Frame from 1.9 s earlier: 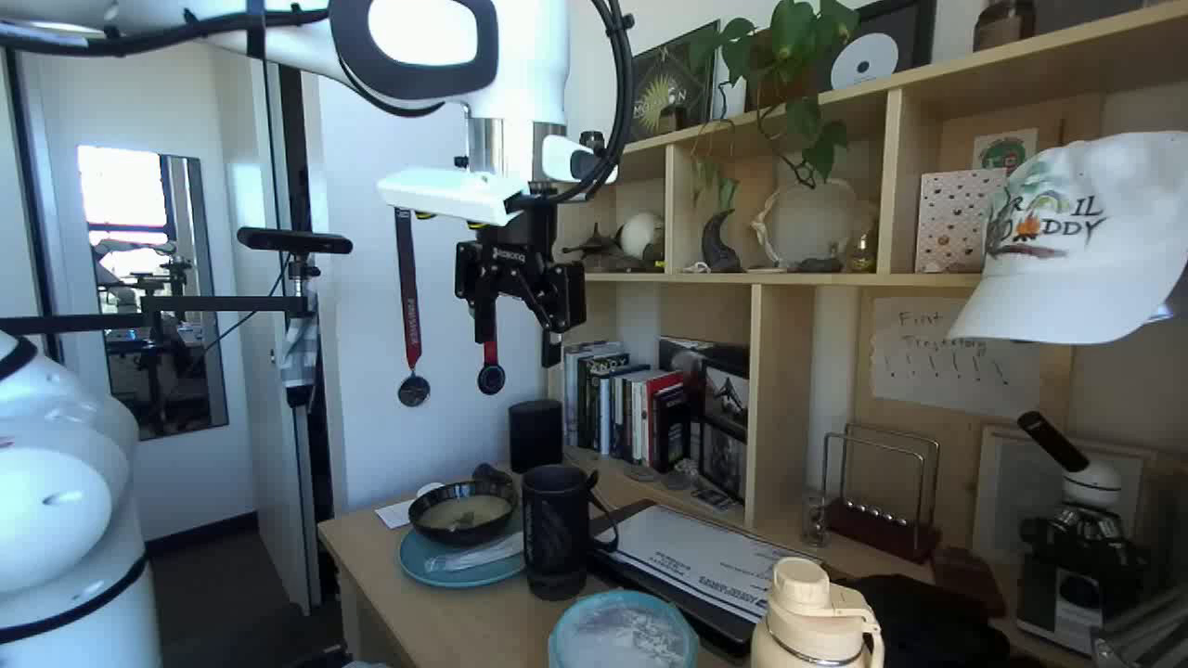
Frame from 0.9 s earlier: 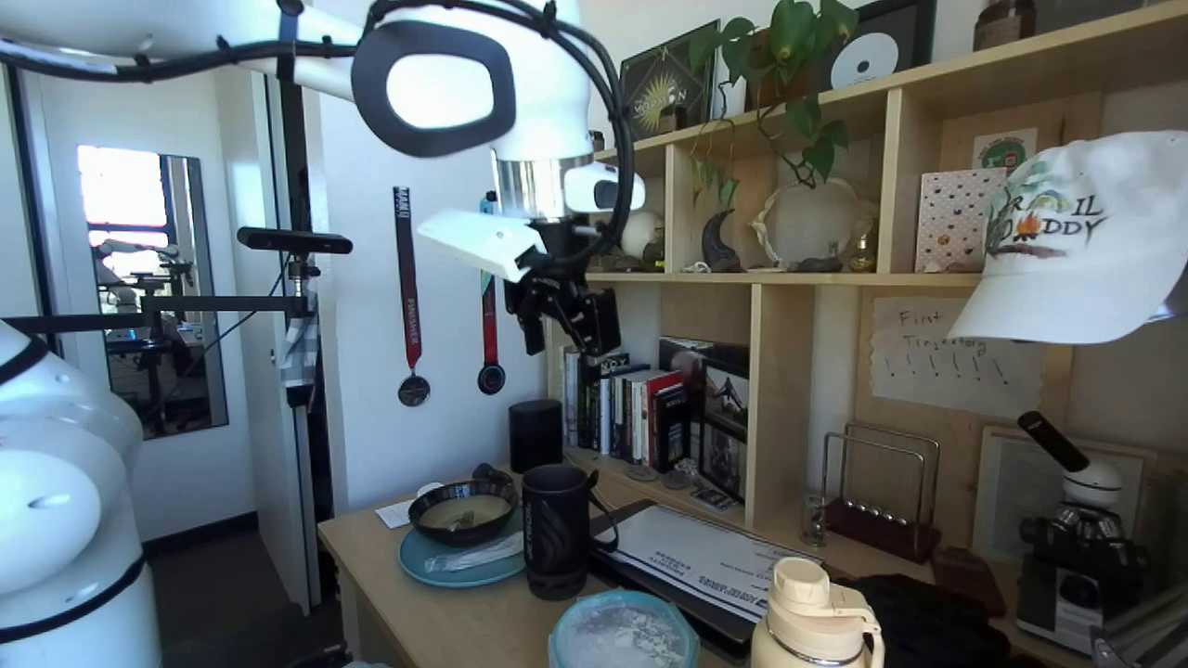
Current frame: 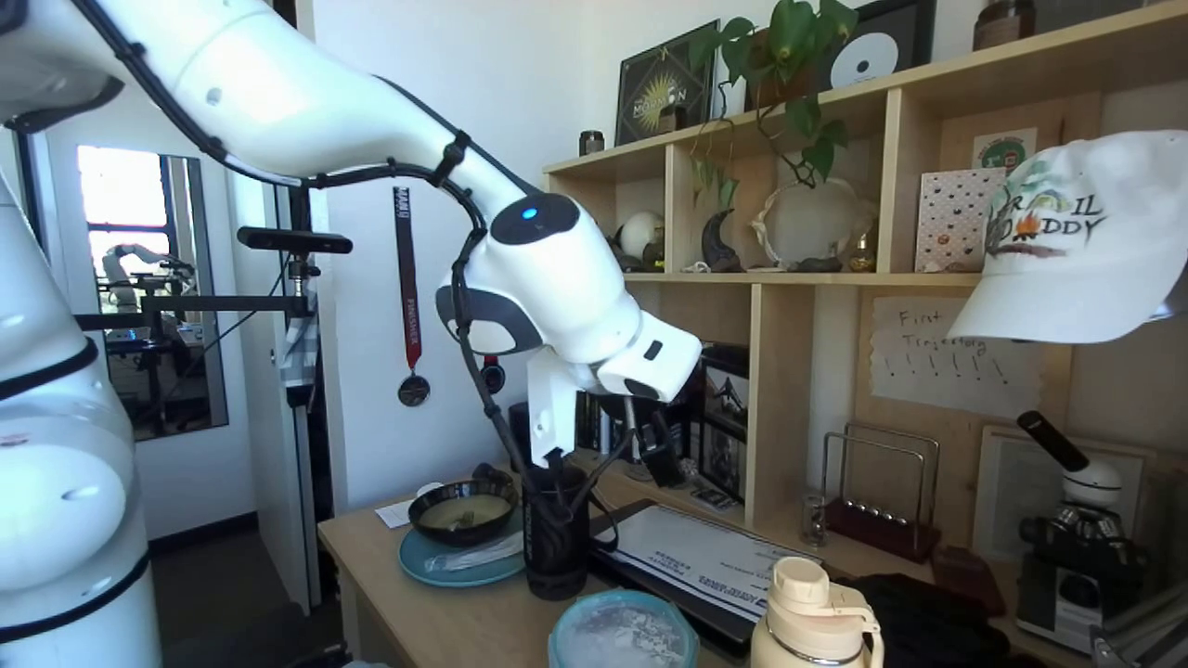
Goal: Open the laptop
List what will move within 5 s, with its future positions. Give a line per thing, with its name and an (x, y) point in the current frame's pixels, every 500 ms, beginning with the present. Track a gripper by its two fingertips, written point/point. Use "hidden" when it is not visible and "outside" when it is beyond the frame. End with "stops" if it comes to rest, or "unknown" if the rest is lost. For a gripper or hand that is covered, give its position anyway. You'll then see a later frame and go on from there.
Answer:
gripper: (677, 480)/(658, 424) (673, 501)/(662, 442) (678, 530)/(667, 468) (678, 532)/(667, 469) (678, 549)/(673, 485) (678, 566)/(682, 503) (664, 574)/(674, 513) (658, 591)/(672, 530) (655, 599)/(672, 538) (651, 614)/(670, 553) (683, 610)/(699, 546)

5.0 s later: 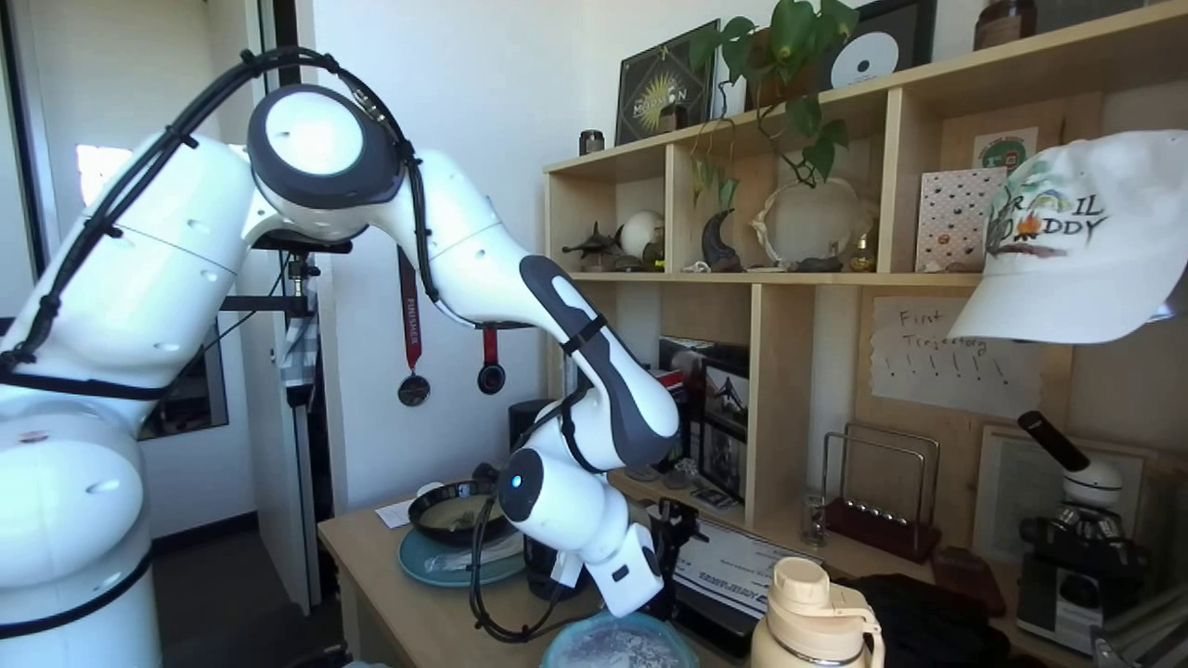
dark laptop: (698, 577) (700, 575) (701, 572) (702, 568) (703, 563) (707, 554) (711, 536) (713, 528) stops
gripper: (683, 610)/(699, 546) (691, 611)/(705, 546) (710, 592)/(718, 527) (712, 586)/(718, 521) (714, 545)/(712, 485) (716, 506)/(708, 453) (727, 469)/(714, 420) (733, 446)/(717, 400) (741, 435)/(722, 391) (742, 434)/(723, 390) (723, 427)/(706, 385)

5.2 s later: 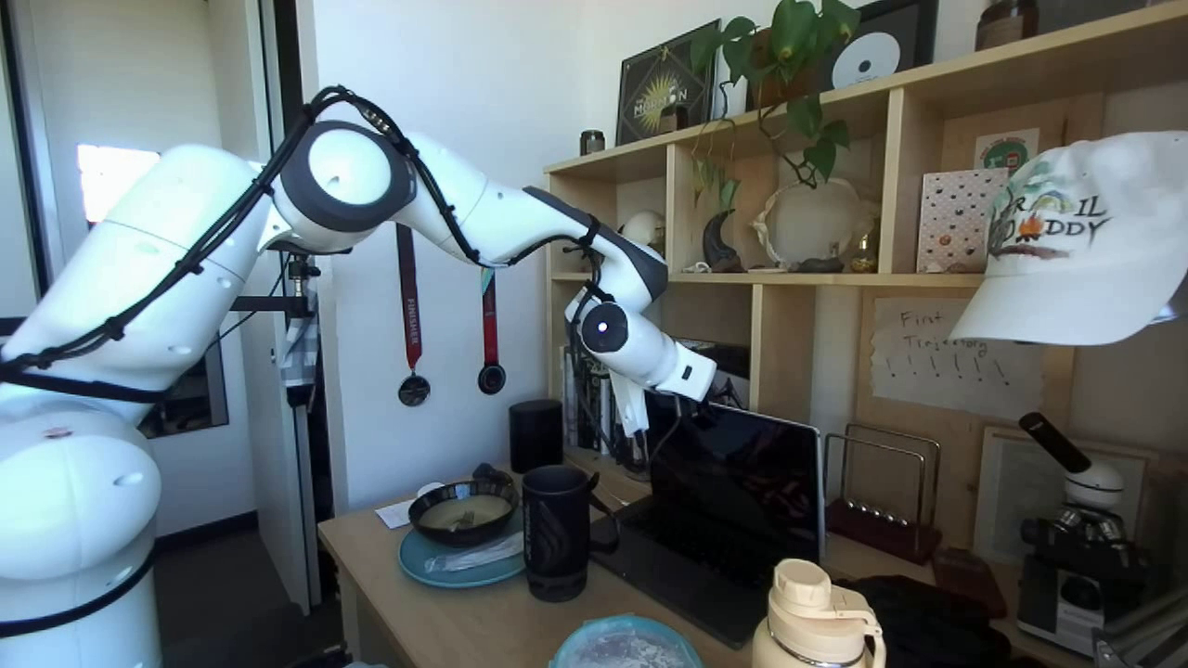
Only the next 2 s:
gripper: (715, 420)/(699, 380) (697, 419)/(683, 381) (664, 434)/(653, 396) (635, 443)/(627, 404) (603, 434)/(599, 394)

